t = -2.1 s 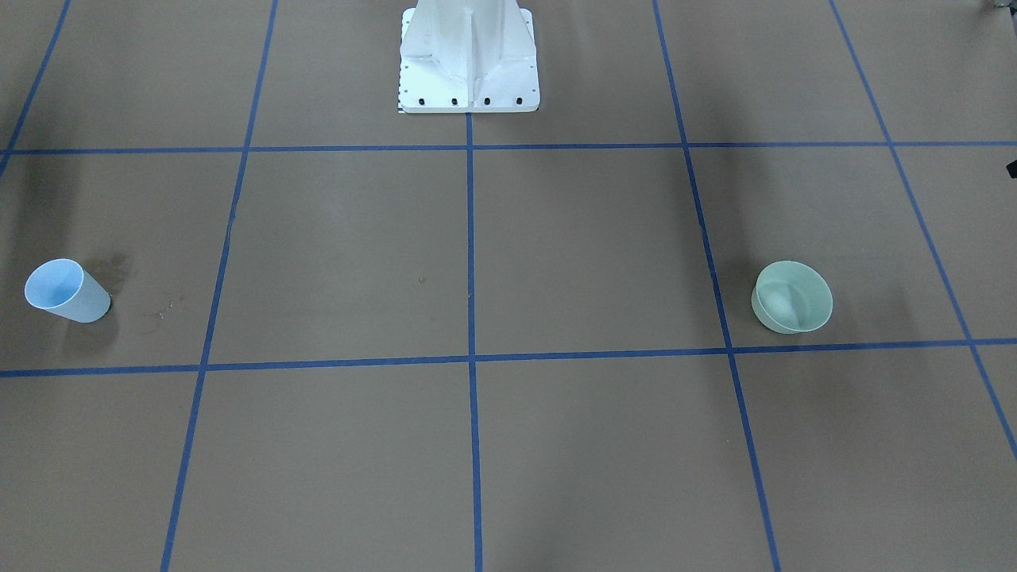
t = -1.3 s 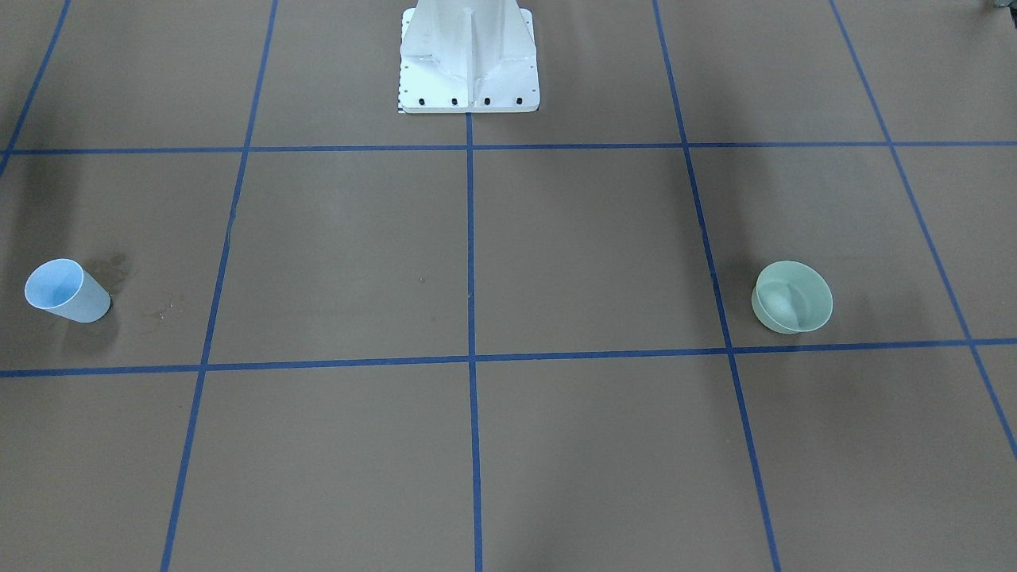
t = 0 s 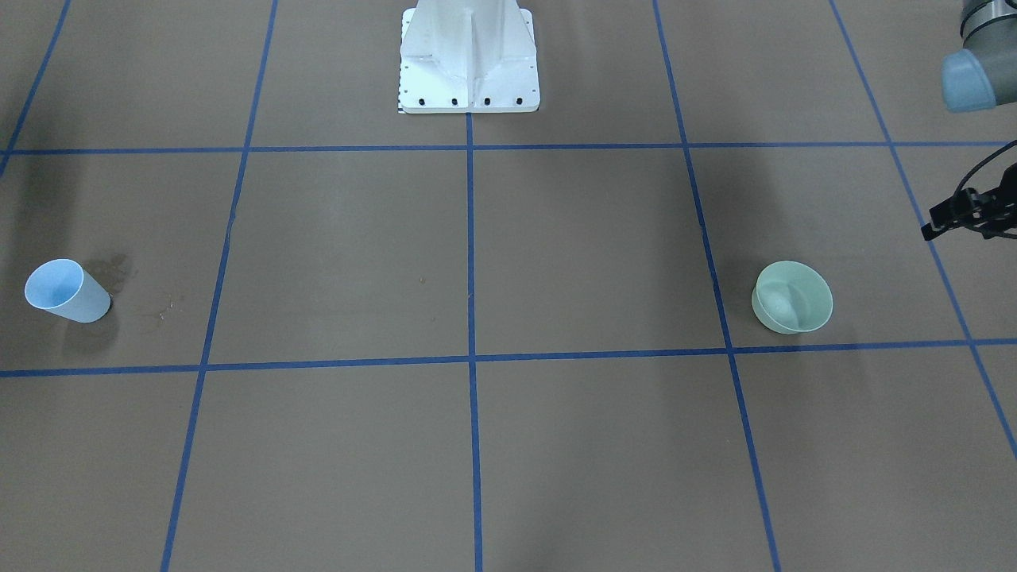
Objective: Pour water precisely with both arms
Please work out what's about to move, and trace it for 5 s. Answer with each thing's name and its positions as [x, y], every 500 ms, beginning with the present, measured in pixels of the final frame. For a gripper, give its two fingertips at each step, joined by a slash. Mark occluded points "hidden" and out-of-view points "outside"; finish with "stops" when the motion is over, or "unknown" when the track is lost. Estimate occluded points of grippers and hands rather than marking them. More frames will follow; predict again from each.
pale green bowl: [791, 297] [791, 297] [791, 297] [784, 296] [769, 292] [705, 273] [615, 268] [525, 262] [476, 261] [468, 265] [469, 266]
robot's left gripper: [985, 232]/[930, 232] [892, 267]/[841, 267] [851, 284]/[803, 285] [837, 290]/[802, 291] [803, 292]/[802, 292] [718, 267]/[717, 267] [582, 240]/[581, 240] [525, 250]/[524, 251] [509, 250]/[507, 250] [501, 255]/[500, 255] [504, 258]/[502, 258]

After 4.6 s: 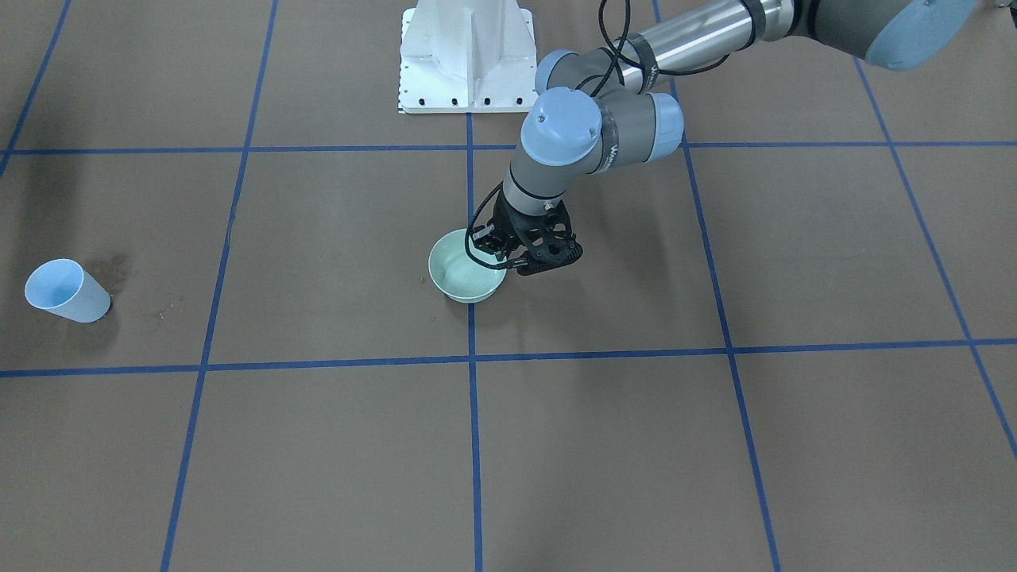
robot's left gripper: [501, 255]/[500, 256] [504, 258]/[503, 258] [512, 256]/[491, 261] [518, 245]/[475, 253] [584, 224]/[535, 230] [677, 219]/[625, 212] [698, 215]/[649, 208] [712, 215]/[661, 209] stops
robot's right gripper: outside outside outside outside outside [11, 205]/outside [33, 222]/outside [50, 236]/outside [69, 251]/[10, 284] [80, 259]/[22, 292] [83, 267]/[24, 300]

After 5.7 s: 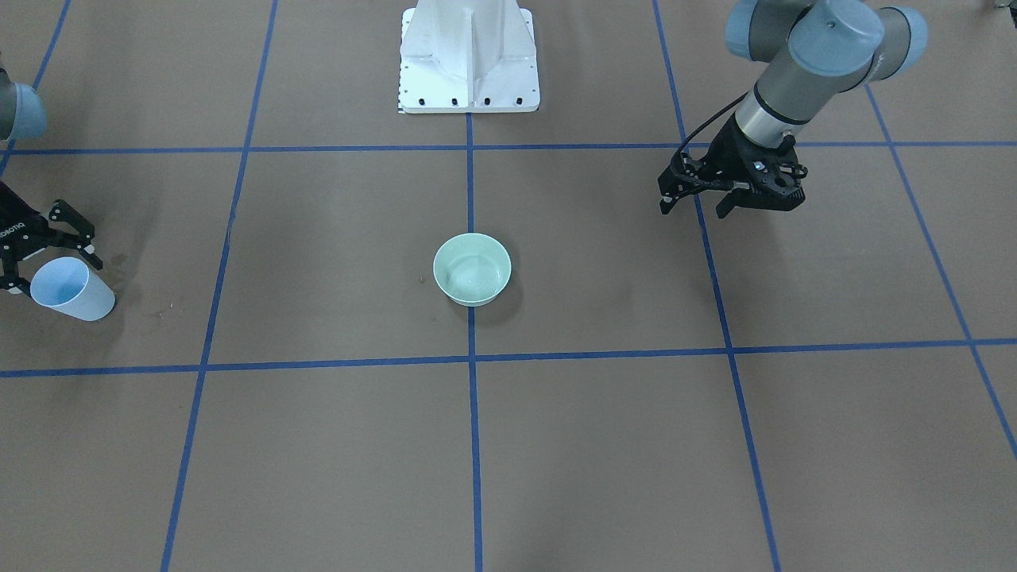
light blue cup: [73, 289] [73, 289] [78, 291] [91, 298] [104, 304] [198, 293] [307, 278] [382, 266] [389, 260] [397, 254] [405, 251]
robot's right gripper: [97, 270]/[42, 300] [96, 274]/[42, 303] [99, 277]/[49, 304] [98, 285]/[54, 308] [131, 295]/[88, 320] [243, 298]/[203, 327] [378, 263]/[339, 289] [400, 261]/[360, 283] [401, 253]/[362, 272] [403, 247]/[369, 266] [413, 241]/[386, 262]

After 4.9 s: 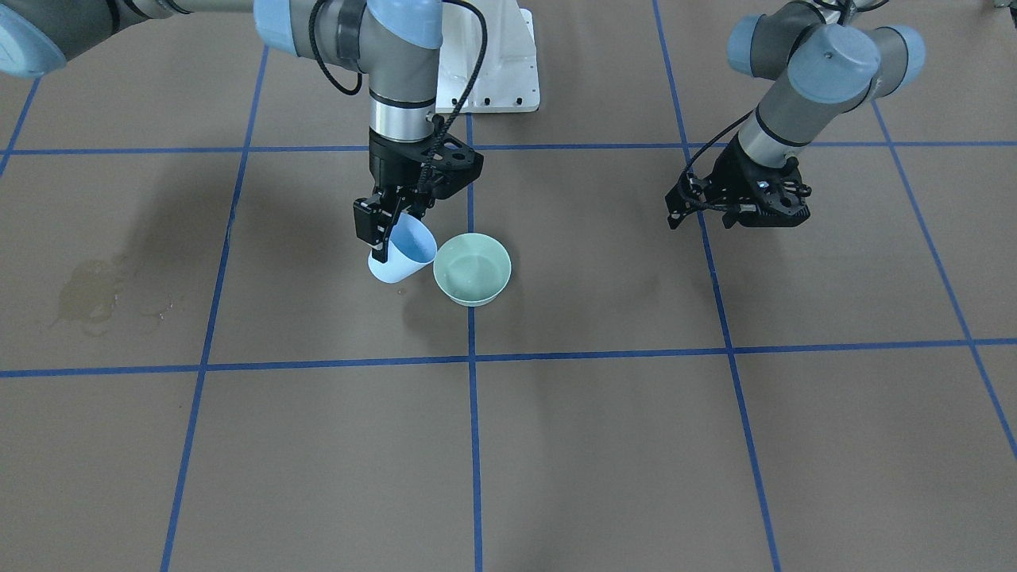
light blue cup: [402, 249] [414, 255] [423, 258] [424, 255] [425, 252] [424, 248] [419, 243] [414, 238] [418, 240] [397, 249] [323, 260]
robot's left gripper: [722, 224]/[672, 224] [726, 229]/[676, 229] [727, 232]/[677, 234] [728, 235]/[678, 237] [729, 235]/[679, 238] stops
robot's right gripper: [409, 242]/[380, 262] [419, 245]/[399, 268] [432, 248]/[420, 275] [430, 241]/[424, 271] [430, 234]/[431, 266] [423, 235]/[428, 269] [413, 229]/[421, 265] [409, 224]/[417, 260] [427, 225]/[424, 255] [420, 238]/[396, 262] [333, 246]/[292, 264]

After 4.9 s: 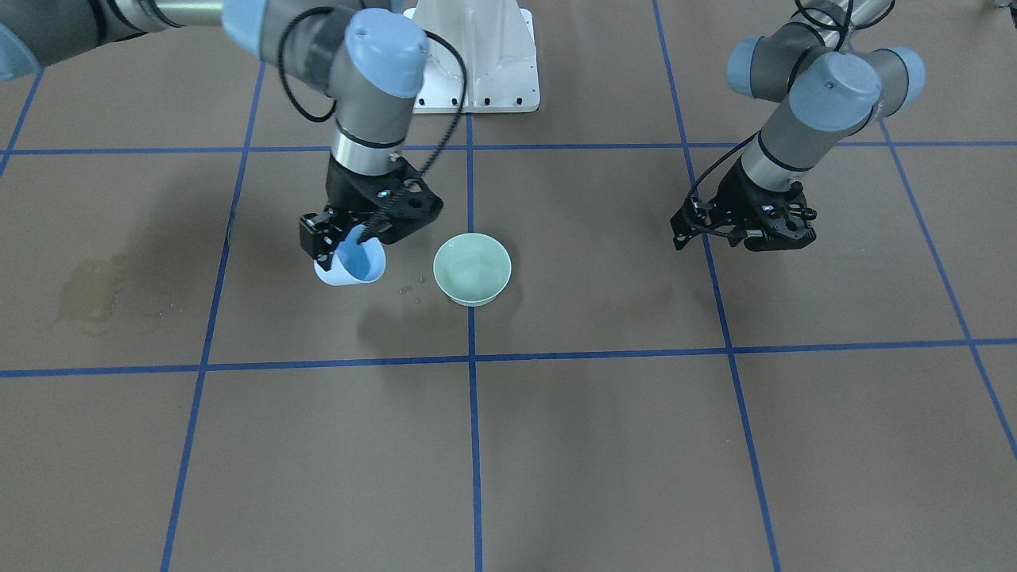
light blue cup: [350, 259] [254, 263] [159, 267] [79, 271] [54, 275] [43, 274] [45, 270] [51, 267] [57, 263] stops
robot's right gripper: [363, 248]/[326, 268] [262, 245]/[211, 261] [179, 258]/[122, 271] [108, 270]/[53, 280] [77, 274]/[28, 282] [58, 271]/[10, 277] [73, 268]/[27, 273] [77, 264]/[31, 268] [81, 262]/[35, 266] [90, 257]/[28, 262] [86, 249]/[24, 255]

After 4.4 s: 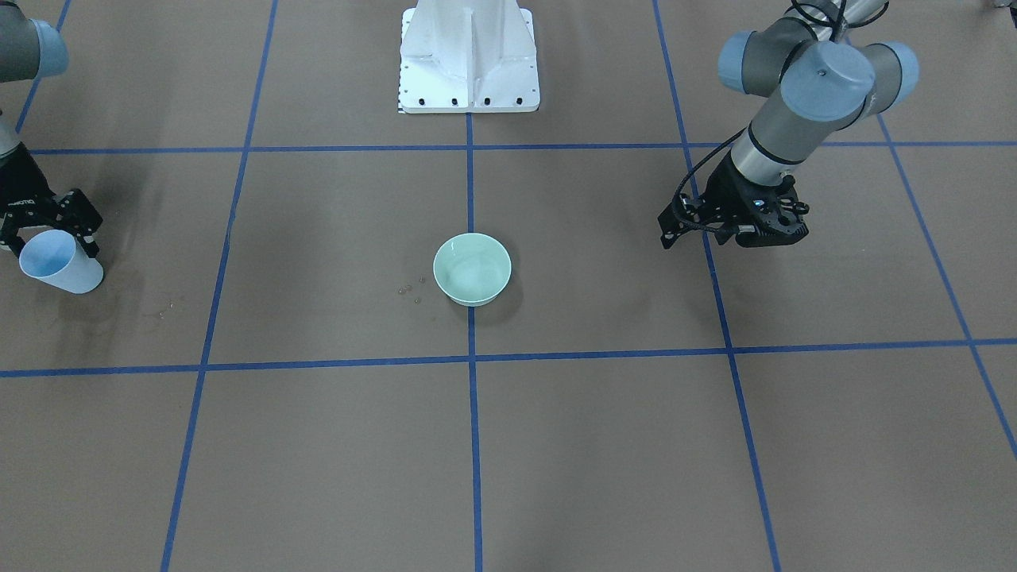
pale green bowl: [472, 268] [472, 268] [472, 268] [472, 268] [472, 268] [472, 268] [480, 268] [526, 262] [572, 257] [670, 248] [798, 235]
robot's left gripper: [715, 241]/[665, 244] [715, 241]/[666, 244] [716, 240]/[666, 243] [682, 246]/[633, 251] [589, 265]/[538, 270] [541, 262]/[492, 265] [526, 259]/[491, 261] [505, 260]/[503, 260] [612, 257]/[610, 257] [771, 241]/[770, 241] [847, 239]/[845, 239]
robot's right gripper: [90, 257]/[28, 262] [86, 250]/[24, 256] [77, 232]/[14, 238] [54, 226]/outside [8, 235]/outside outside outside outside stops

